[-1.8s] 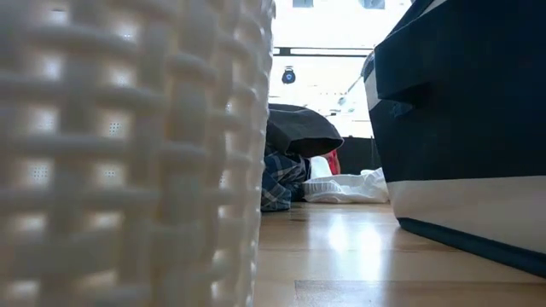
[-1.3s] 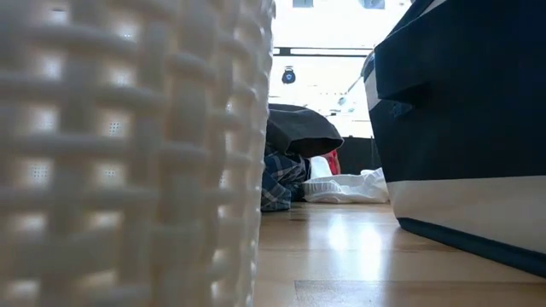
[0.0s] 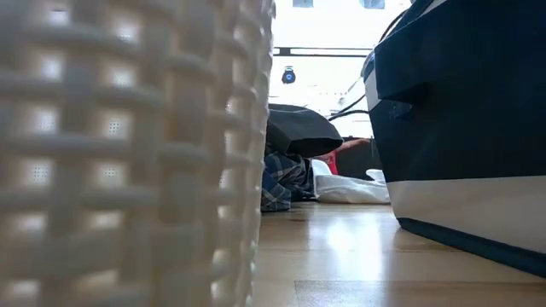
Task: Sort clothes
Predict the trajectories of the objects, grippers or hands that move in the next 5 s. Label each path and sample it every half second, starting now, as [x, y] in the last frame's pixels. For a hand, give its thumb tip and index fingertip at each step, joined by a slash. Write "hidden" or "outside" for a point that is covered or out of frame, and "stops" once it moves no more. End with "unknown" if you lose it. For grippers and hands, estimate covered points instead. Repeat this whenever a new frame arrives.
white garment: [352, 186] [351, 110] [351, 64] hidden hidden hidden hidden hidden hidden hidden hidden
dark gray garment: [286, 133] [283, 118] [284, 122] [286, 135] stops
human hand: [365, 143]/[370, 142] [351, 167]/[355, 166] [342, 181]/[346, 181] [343, 177]/[347, 177] [353, 173]/[358, 172] [360, 172]/[367, 170] stops

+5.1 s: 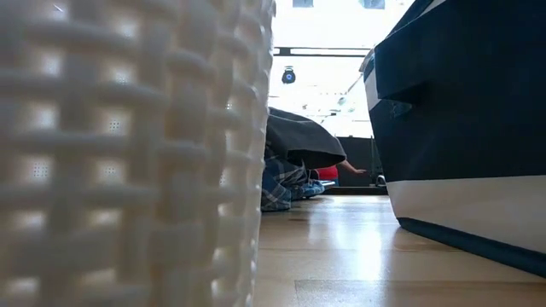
dark gray garment: [286, 139] [284, 140] [283, 135] [297, 77] [386, 2] [388, 3] stops

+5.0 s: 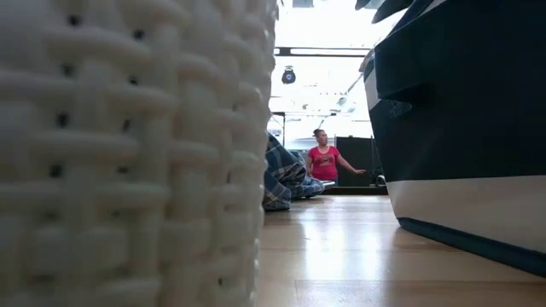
blue plaid garment: [273, 175] [273, 175] [272, 171] [272, 166] [263, 114] hidden hidden hidden hidden hidden hidden
white woven plastic basket: [134, 152] [134, 152] [134, 152] [134, 152] [134, 152] [134, 152] [134, 152] [134, 152] [134, 152] [134, 152] [150, 152]

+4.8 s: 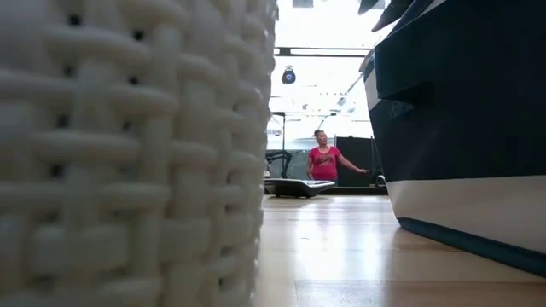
white woven plastic basket: [134, 152] [173, 152] [215, 151] [241, 147] [238, 142] stops

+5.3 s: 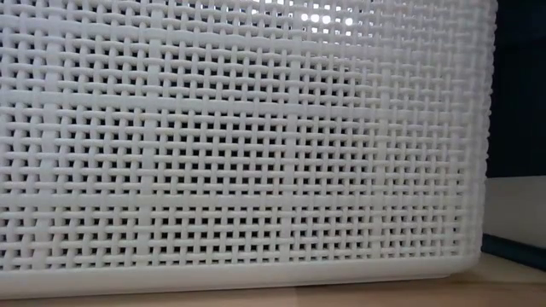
white woven plastic basket: [242, 142] [242, 142] [242, 142] [242, 142] [242, 142] [242, 142] [242, 142] [242, 142] [242, 142] [229, 137] [196, 150]

